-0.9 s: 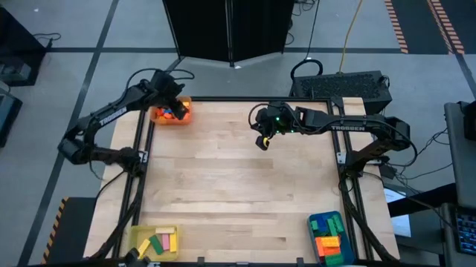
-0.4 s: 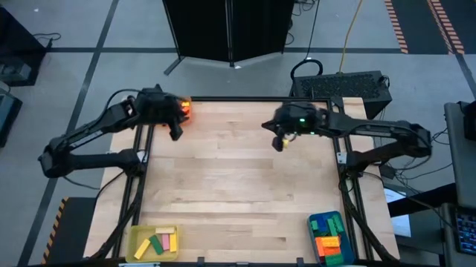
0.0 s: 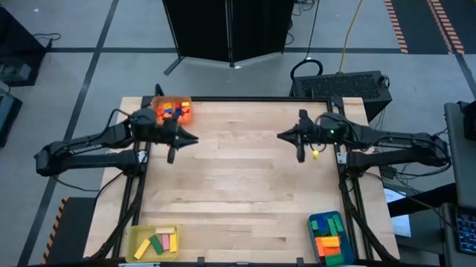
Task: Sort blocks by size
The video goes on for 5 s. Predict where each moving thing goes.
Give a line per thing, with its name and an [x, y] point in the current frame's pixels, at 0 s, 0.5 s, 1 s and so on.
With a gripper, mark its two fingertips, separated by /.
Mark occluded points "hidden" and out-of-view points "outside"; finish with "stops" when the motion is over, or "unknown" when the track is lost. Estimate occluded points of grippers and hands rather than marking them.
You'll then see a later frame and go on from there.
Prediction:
robot's left gripper: [198, 138]/[198, 140] [202, 147]/[201, 150] [201, 150]/[201, 152] [187, 147]/[186, 150] [187, 150]/[187, 153] [185, 151]/[185, 154] [188, 151]/[188, 154] stops
robot's right gripper: [276, 135]/[276, 135] [280, 142]/[280, 142] [281, 151]/[281, 151] [288, 152]/[288, 152] [291, 153]/[291, 153] [299, 152]/[299, 152] [298, 154]/[298, 154] [298, 154]/[298, 154] [297, 153]/[297, 153] [296, 157]/[296, 157] [296, 158]/[296, 158]

